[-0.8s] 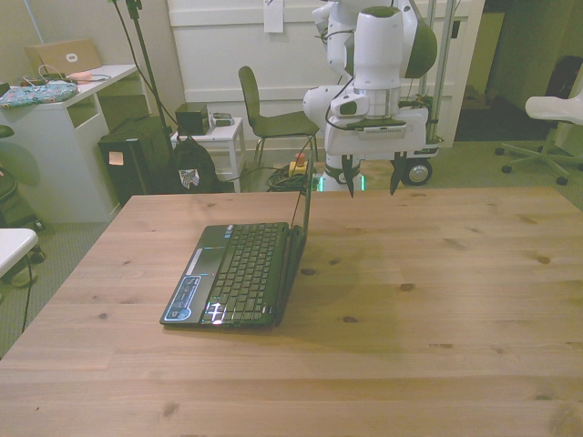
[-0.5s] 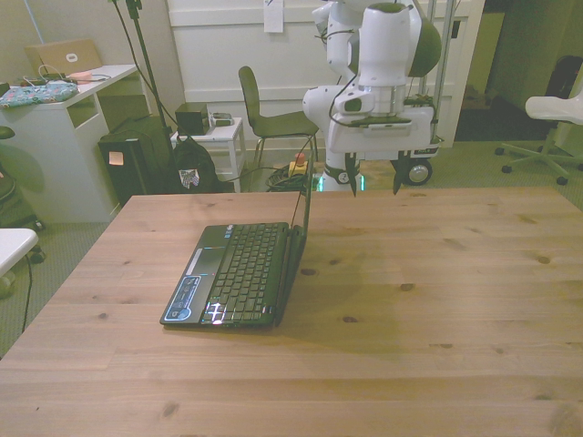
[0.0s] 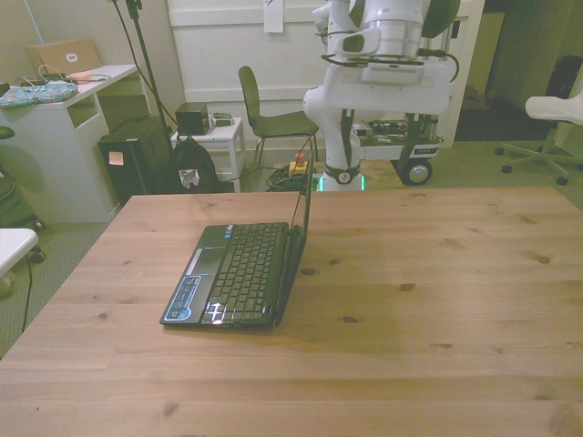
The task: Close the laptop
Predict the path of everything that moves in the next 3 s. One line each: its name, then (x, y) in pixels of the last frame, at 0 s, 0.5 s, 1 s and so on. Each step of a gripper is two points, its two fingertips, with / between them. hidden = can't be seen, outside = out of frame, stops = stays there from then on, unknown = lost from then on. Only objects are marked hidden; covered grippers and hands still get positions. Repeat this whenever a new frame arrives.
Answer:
black laptop: (248, 267) (248, 267) (248, 267) (248, 267) (244, 266) (237, 265) (231, 264)
gripper: (342, 168)/(389, 172) (337, 192)/(389, 197) (348, 196)/(398, 202) (342, 200)/(368, 203) (325, 200)/(329, 201) (290, 189)/(290, 189) (230, 199)/(230, 199)

